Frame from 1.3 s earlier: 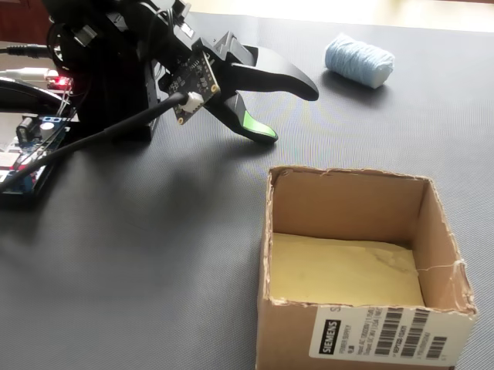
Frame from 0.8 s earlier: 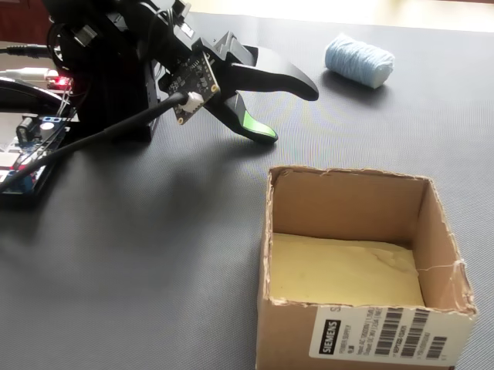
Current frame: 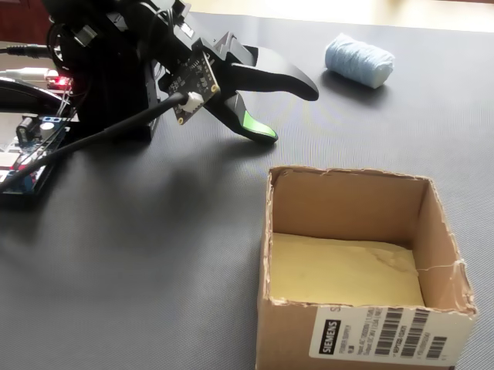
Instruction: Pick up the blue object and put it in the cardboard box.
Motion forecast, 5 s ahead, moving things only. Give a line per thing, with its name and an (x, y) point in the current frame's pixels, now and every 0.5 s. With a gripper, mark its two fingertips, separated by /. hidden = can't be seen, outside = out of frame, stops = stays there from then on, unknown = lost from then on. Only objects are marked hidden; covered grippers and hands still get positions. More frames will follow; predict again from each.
light blue yarn spool: (359, 61) (359, 61) (359, 61) (359, 61) (359, 61) (359, 61) (359, 61) (359, 61) (360, 61) (364, 61) (370, 56)
black robot gripper: (276, 139)/(315, 97) (276, 139)/(315, 97) (276, 139)/(315, 97) (276, 139)/(315, 97) (276, 134)/(315, 91) (275, 122)/(312, 77) (267, 103)/(300, 56) (281, 75)/(316, 29) (315, 61)/(356, 21) (328, 78)/(371, 46) (341, 73)/(383, 40)

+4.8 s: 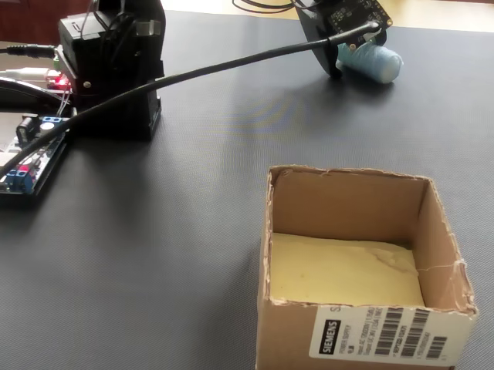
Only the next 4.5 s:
light blue yarn spool: (368, 59) (371, 51) (375, 43) (378, 52) (378, 129) (378, 205) (376, 250) (369, 246) stops
black robot gripper: (337, 76)/(381, 44) (346, 69)/(387, 35) (354, 62)/(393, 26) (360, 66)/(396, 29) (354, 114)/(389, 80) (348, 162)/(382, 131) (350, 167)/(384, 130) (363, 110)/(398, 51) (333, 113)/(370, 57) (293, 130)/(331, 86)

